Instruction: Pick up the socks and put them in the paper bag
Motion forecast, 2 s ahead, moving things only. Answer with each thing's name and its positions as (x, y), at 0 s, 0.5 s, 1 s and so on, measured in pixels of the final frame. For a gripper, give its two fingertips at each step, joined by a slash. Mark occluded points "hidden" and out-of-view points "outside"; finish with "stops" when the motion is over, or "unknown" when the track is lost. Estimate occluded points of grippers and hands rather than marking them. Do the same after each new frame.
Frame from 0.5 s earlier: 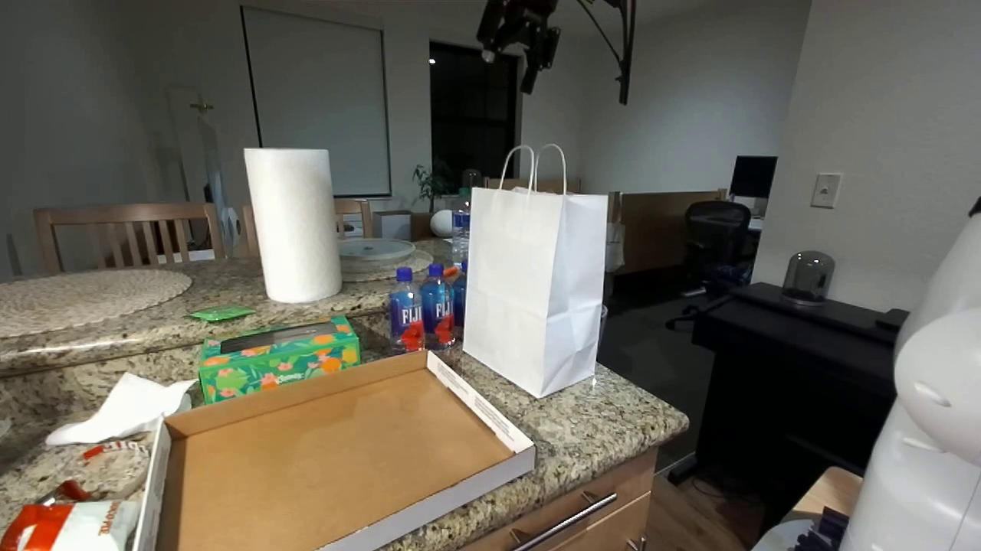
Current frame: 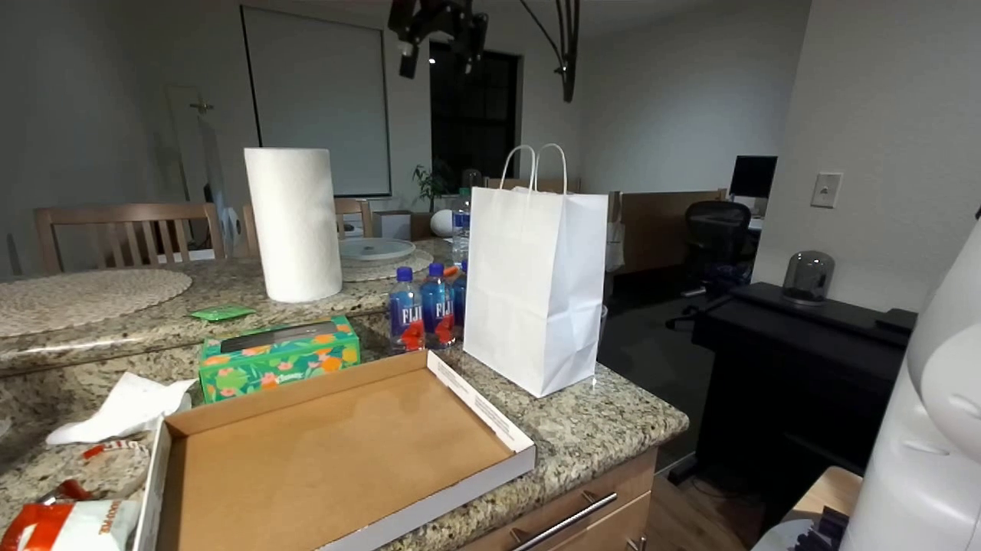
gripper: (454, 89)/(409, 78) (422, 181)/(364, 180) (392, 280)/(328, 278) (381, 302)/(317, 300) (388, 309)/(326, 313)

